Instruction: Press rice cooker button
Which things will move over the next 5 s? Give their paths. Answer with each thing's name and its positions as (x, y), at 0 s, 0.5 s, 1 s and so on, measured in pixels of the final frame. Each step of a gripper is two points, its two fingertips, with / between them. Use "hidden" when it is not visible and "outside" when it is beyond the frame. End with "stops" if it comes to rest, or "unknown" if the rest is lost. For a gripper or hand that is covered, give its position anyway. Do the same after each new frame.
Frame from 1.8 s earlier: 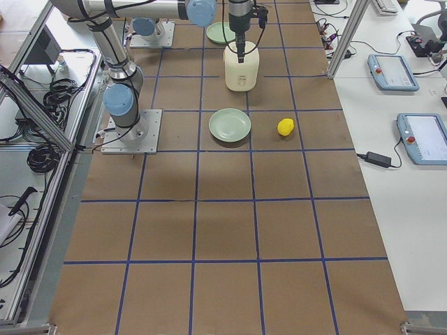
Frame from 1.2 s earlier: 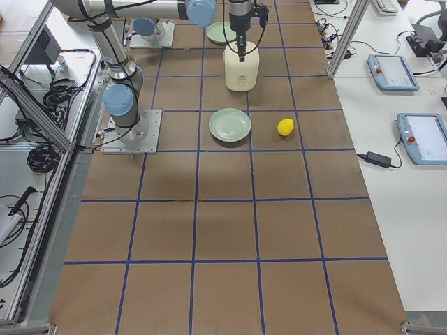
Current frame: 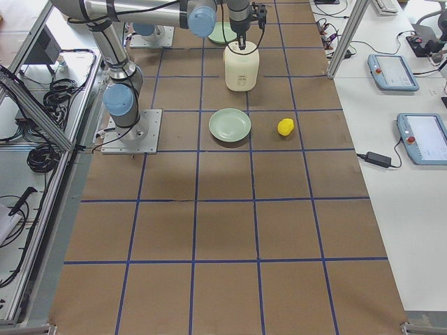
robot's right gripper: (243, 49)/(243, 49) (242, 49)/(242, 50) (245, 50)/(245, 50) (249, 52)/(249, 52) (249, 54)/(249, 54) (248, 56)/(248, 56) (248, 57)/(248, 57) stops

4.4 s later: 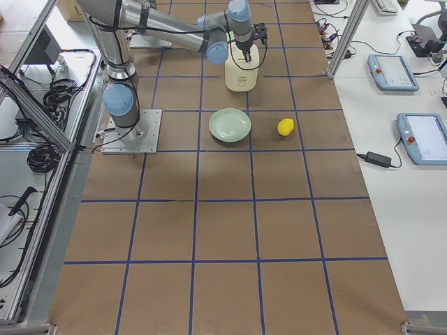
cream rice cooker lid: (242, 54) (242, 53) (242, 51) (242, 41) (242, 30) stops
robot's right gripper: (247, 61)/(247, 61) (247, 59)/(247, 60) (246, 51)/(248, 60) (246, 40)/(248, 55) (253, 38)/(256, 51) (251, 40)/(254, 54) (241, 49)/(242, 64) (243, 51)/(243, 66) (243, 49)/(244, 64) (247, 46)/(249, 62) (247, 43)/(249, 58)

